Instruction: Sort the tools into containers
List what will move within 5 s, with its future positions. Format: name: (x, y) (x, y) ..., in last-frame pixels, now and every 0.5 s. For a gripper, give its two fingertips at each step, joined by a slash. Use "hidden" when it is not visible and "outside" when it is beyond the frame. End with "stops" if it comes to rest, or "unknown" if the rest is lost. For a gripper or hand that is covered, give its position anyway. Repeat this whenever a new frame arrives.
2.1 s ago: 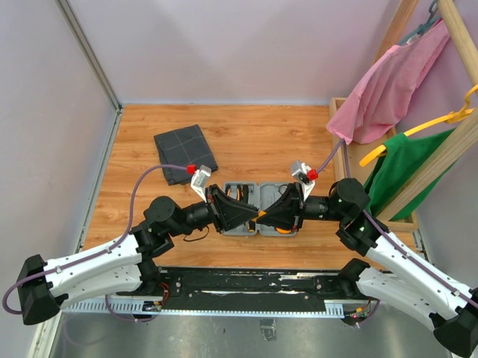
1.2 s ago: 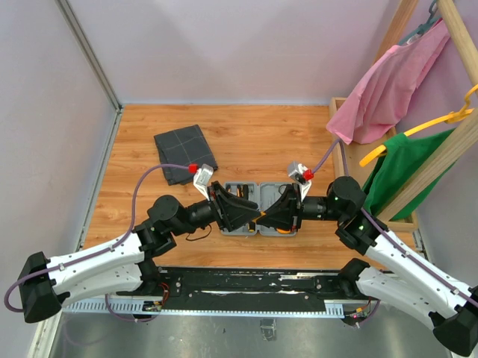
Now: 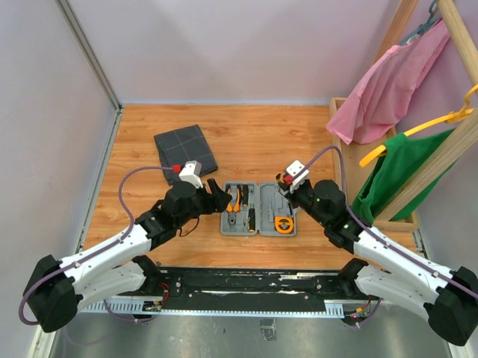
robot's left gripper: (215, 196)/(231, 195) (208, 184)/(225, 183) (205, 185)/(222, 185) stops
robot's right gripper: (279, 182)/(281, 180) (272, 193)/(272, 191) (267, 198)/(267, 196) (266, 191)/(266, 189) (266, 191)/(266, 187) (269, 192)/(267, 185) (269, 188)/(268, 180) (271, 195)/(270, 186) (270, 199)/(267, 188) (269, 196)/(266, 186) (269, 195)/(268, 191)

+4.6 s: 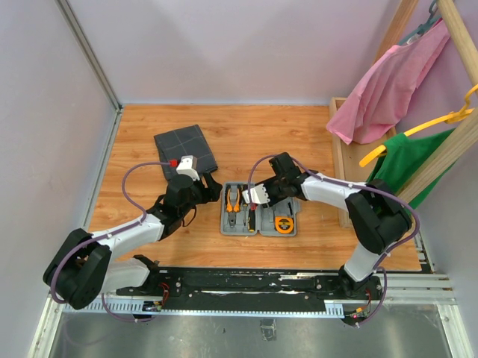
hex key set in orange holder: hidden hidden hidden hidden hidden hidden (273, 173) (268, 188) (266, 195) stops
robot's right gripper: (269, 196)/(266, 187) (269, 194)/(268, 191) (268, 189)/(268, 188) (266, 187)/(266, 183) (265, 187)/(265, 186) (269, 173)/(270, 172) (273, 177)/(274, 176) (266, 190)/(266, 190) (268, 195)/(269, 196) (266, 189)/(267, 190) (263, 188)/(267, 190)

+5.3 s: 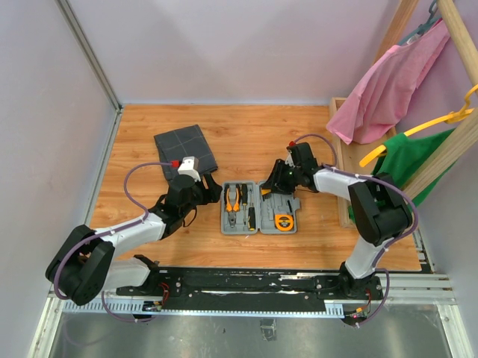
grey plastic tool case: (259, 207) (259, 207) (259, 207) (259, 207) (259, 207) (259, 207) (259, 207) (258, 207) (256, 207) (252, 207) (248, 207)
robot's left gripper: (205, 188)/(221, 187) (205, 186)/(221, 185) (204, 191)/(220, 191) (204, 205)/(219, 203) (204, 206)/(219, 205) (204, 207)/(219, 205) (204, 209)/(219, 207) (205, 209)/(219, 206) (205, 210)/(219, 207) (205, 213)/(221, 210) (208, 213)/(226, 208)
robot's right gripper: (263, 187)/(271, 191) (282, 182)/(294, 184) (300, 198)/(312, 200) (293, 200)/(301, 202) (296, 204)/(299, 205) (292, 203)/(294, 204) (293, 203)/(296, 204) (294, 201)/(297, 202) (294, 203)/(295, 204) (289, 204)/(290, 204) (285, 203)/(286, 204)

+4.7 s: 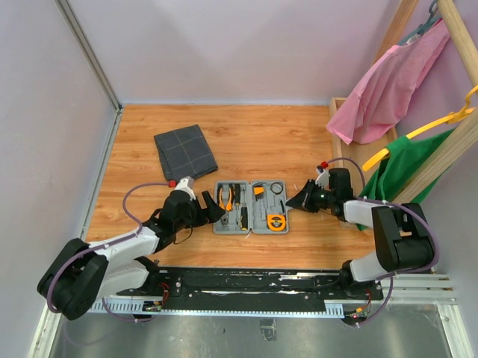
grey plastic tool case: (250, 207) (247, 206) (246, 205) (250, 201) (255, 201) (260, 202) (264, 203) (264, 203) (266, 203) (268, 203) (270, 203)
robot's left gripper: (206, 215)/(224, 210) (213, 211)/(230, 207) (212, 208)/(230, 205) (215, 196)/(232, 194) (239, 188)/(256, 189) (256, 195)/(271, 197) (254, 198)/(270, 201) (249, 189)/(271, 191) (250, 197)/(272, 201) stops
robot's right gripper: (287, 204)/(288, 204) (282, 203)/(283, 204) (281, 202)/(282, 202) (281, 201)/(282, 202) (281, 201)/(282, 202) (281, 201)/(282, 202) (289, 196)/(295, 198) (293, 198)/(301, 200) (292, 199)/(301, 201) (291, 201)/(301, 205) (285, 199)/(295, 204)

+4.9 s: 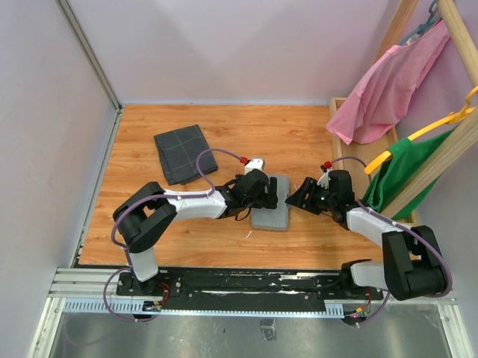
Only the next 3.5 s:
robot's left gripper: (251, 200)/(274, 202) (252, 200)/(275, 202) (252, 200)/(275, 202) (252, 200)/(275, 202) (252, 200)/(274, 202) (250, 199)/(273, 200) (237, 204)/(261, 207) (207, 185)/(233, 185)
robot's right gripper: (287, 200)/(296, 204) (285, 199)/(291, 203) (283, 199)/(289, 202) (283, 199)/(289, 201) (281, 199)/(287, 200) (279, 197)/(284, 198) (280, 195)/(289, 194) (298, 189)/(324, 184)

